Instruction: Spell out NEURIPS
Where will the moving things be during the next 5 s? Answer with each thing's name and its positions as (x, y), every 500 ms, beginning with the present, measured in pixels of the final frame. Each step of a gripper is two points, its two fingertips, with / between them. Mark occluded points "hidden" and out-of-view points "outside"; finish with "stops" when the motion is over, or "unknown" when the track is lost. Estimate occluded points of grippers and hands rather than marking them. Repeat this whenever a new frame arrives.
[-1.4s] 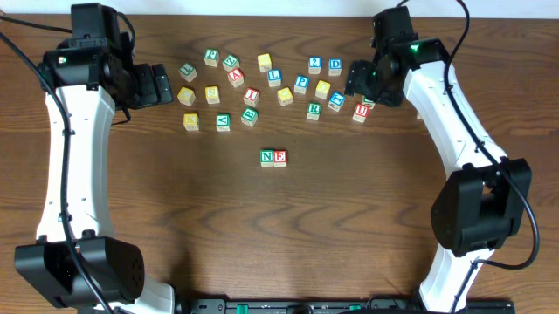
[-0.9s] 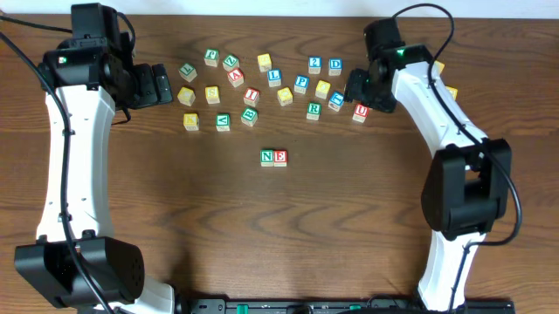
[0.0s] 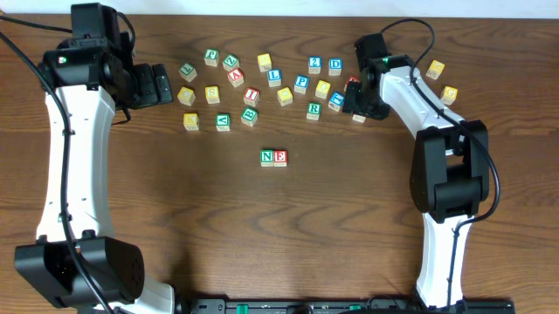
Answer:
red U block: (360, 113) (355, 120) (350, 127) (333, 138) (307, 153) (299, 157) stops
robot's right gripper: (350, 108)/(368, 113) (352, 113)/(363, 115) (353, 124)/(362, 125) (319, 145)/(328, 144) (299, 156)/(310, 155) (293, 160)/(304, 159) (291, 162)/(305, 161) (293, 155)/(308, 155) (310, 135)/(322, 135) (310, 141)/(319, 141) (302, 142)/(310, 142)

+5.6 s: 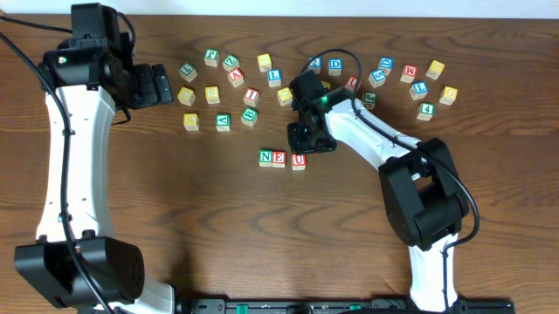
robot's right gripper: (295, 150)/(305, 149) (311, 152)/(325, 152) (310, 165)/(322, 164) (305, 163)/(318, 163) (305, 168)/(318, 167) (301, 169)/(313, 168) (304, 181)/(304, 181) (291, 176)/(291, 176) (291, 178)/(291, 178) (304, 151)/(304, 151) (305, 155)/(305, 155)

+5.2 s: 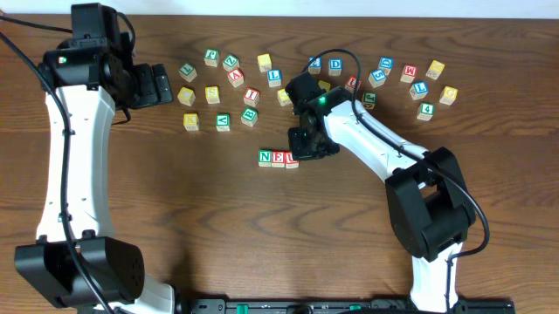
robot's right gripper: (305, 155)/(305, 155) (302, 158)/(302, 158) (302, 160)/(302, 160) (299, 161)/(299, 161) (299, 160)/(301, 160) (319, 123)/(324, 123) (332, 112)/(340, 112) (332, 113)/(340, 113) (331, 112)/(341, 112) (328, 109)/(342, 109) (321, 106)/(346, 107)

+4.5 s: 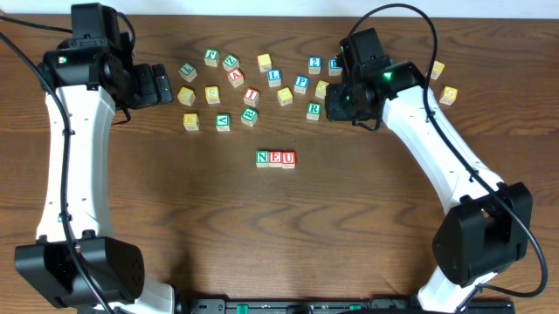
robot's right gripper: (328, 109)/(342, 109) (321, 106)/(346, 107) (320, 109)/(343, 109) (315, 64)/(340, 62) (284, 75)/(305, 71) (283, 81)/(310, 76) (312, 85)/(338, 83) (311, 101)/(332, 102) (303, 102)/(322, 103) (304, 107)/(322, 108) (308, 109)/(318, 110)

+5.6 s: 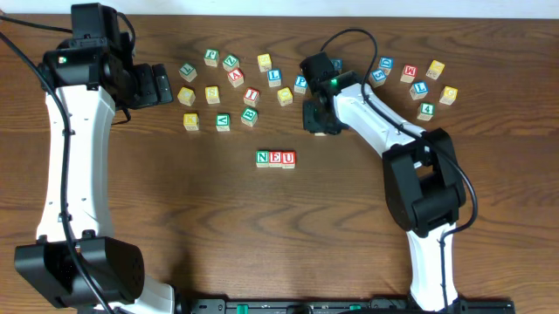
green R block: (321, 126) (315, 152) (306, 158) (306, 159) (307, 155) (307, 155) (307, 155) (307, 155) (308, 157) stops
robot's right gripper: (316, 128)/(325, 128) (305, 155)/(314, 154) (299, 158)/(311, 156) (300, 158)/(310, 157) (312, 143)/(323, 142) (309, 134)/(320, 134) (319, 141)/(328, 140) (320, 148)/(328, 147) (317, 147)/(325, 146) (319, 155)/(327, 154) (321, 161)/(329, 160)

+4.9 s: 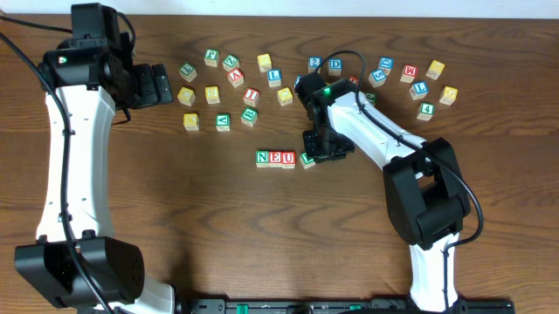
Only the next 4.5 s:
robot's right gripper: (321, 161)/(330, 159) (318, 163)/(327, 162) (313, 166)/(321, 164) (320, 175)/(320, 175) (304, 177)/(304, 177) (300, 173)/(300, 173) (300, 173)/(300, 173) (313, 140)/(313, 140) (331, 121)/(339, 122) (323, 119)/(346, 120)

